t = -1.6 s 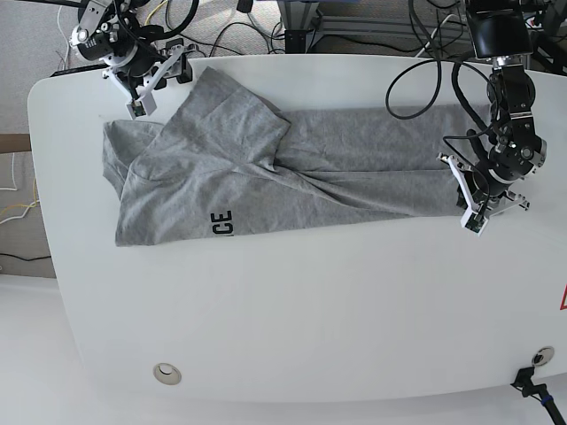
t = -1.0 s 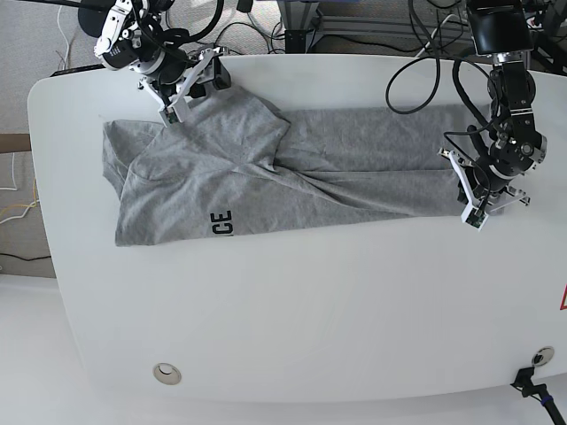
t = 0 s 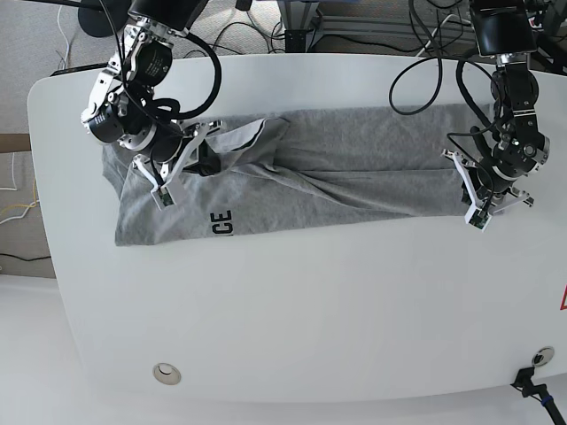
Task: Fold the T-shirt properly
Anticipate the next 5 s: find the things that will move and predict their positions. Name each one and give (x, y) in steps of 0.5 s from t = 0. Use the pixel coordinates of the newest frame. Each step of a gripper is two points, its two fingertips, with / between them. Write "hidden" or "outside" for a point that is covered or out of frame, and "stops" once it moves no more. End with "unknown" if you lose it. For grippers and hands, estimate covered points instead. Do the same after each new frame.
grey T-shirt: (283, 171) (283, 171) (283, 172) (283, 172) (283, 172) (283, 172) (284, 172) (285, 173) (268, 174) (263, 173) (257, 172)
robot's left gripper: (465, 206)/(465, 206) (468, 207)/(468, 207) (467, 206)/(467, 206) (497, 189)/(497, 189) (529, 156)/(500, 157) (522, 171)/(495, 176) (482, 174)/(468, 175) (475, 187)/(472, 187) (397, 190)/(395, 190) (327, 191)/(325, 191) (318, 199)/(289, 184)
robot's right gripper: (217, 172)/(216, 172) (235, 179)/(219, 182) (193, 184)/(165, 194) (189, 187)/(189, 187) (194, 180)/(194, 180) (195, 179)/(195, 179) (195, 179)/(195, 179) (200, 179)/(200, 179) (201, 178)/(201, 178) (210, 173)/(210, 173) (210, 172)/(210, 172)

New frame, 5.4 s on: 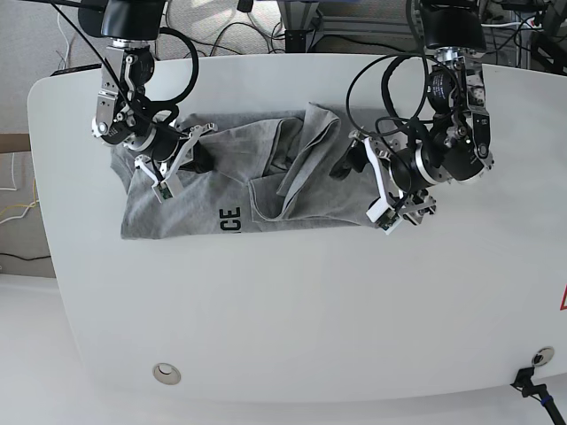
robot's left gripper: (363, 211)/(330, 181) (350, 177)/(323, 142) (290, 155)/(267, 116) (302, 186)/(271, 152) (319, 166)/(319, 166) (280, 128)/(280, 128) (339, 178)/(339, 178) (377, 170)/(377, 170) (375, 169)/(375, 169) (374, 166)/(374, 166) (374, 165)/(374, 165)
robot's right gripper: (209, 172)/(209, 172) (209, 173)/(209, 173) (209, 172)/(209, 172) (210, 169)/(210, 169) (210, 169)/(210, 169) (210, 169)/(210, 169) (210, 166)/(210, 166) (210, 178)/(210, 178) (145, 201)/(109, 199) (149, 187)/(122, 178) (165, 175)/(161, 175)

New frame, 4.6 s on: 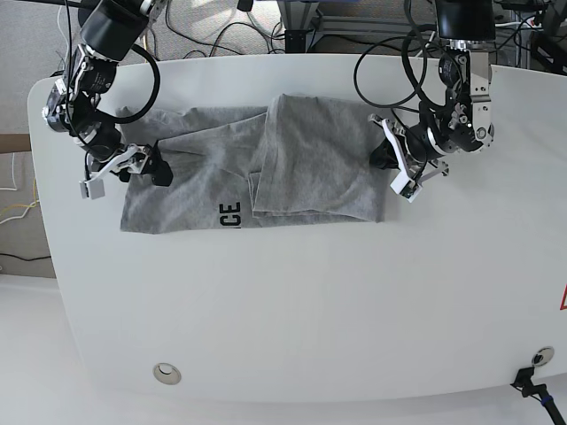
grey T-shirt: (254, 164) (261, 164) (271, 164) (295, 163) (319, 163) (319, 157) (319, 156) (319, 154) (312, 175) (321, 184) (320, 182)
robot's left gripper: (374, 166)/(374, 166) (374, 164)/(374, 164) (373, 163)/(373, 163) (373, 163)/(373, 163) (373, 163)/(373, 163) (444, 209)/(444, 209) (347, 185)/(347, 185) (332, 141)/(332, 141) (350, 197)/(350, 197) (354, 201)/(354, 201) (348, 167)/(348, 167)
robot's right gripper: (164, 186)/(137, 179) (165, 175)/(163, 174) (191, 189)/(188, 190) (308, 178)/(305, 180) (355, 162)/(338, 174) (355, 191)/(330, 210) (270, 227)/(261, 233) (290, 218)/(289, 218) (256, 181)/(256, 181) (274, 234)/(274, 234) (279, 216)/(279, 216)

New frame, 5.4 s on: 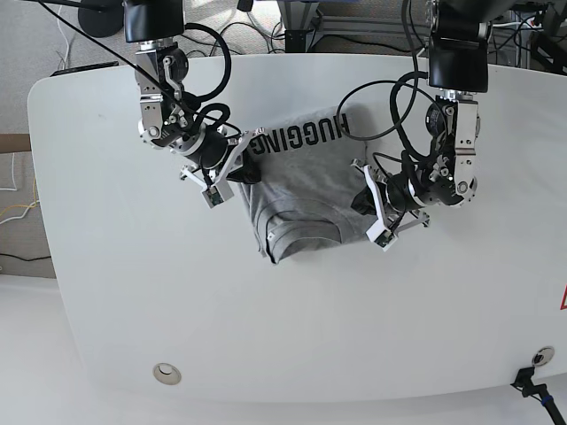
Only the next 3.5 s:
grey T-shirt: (309, 182) (313, 177) (320, 173) stops
robot's left gripper: (355, 212)/(355, 212) (357, 216)/(356, 216) (377, 223)/(377, 223) (447, 178)/(447, 178) (435, 89)/(435, 89) (405, 3)/(405, 3) outside (375, 0)/(375, 0)
robot's right gripper: (257, 185)/(257, 185) (265, 157)/(264, 158) (263, 174)/(263, 174) (186, 165)/(186, 166) (170, 83)/(169, 84) outside outside (220, 2)/(220, 2)

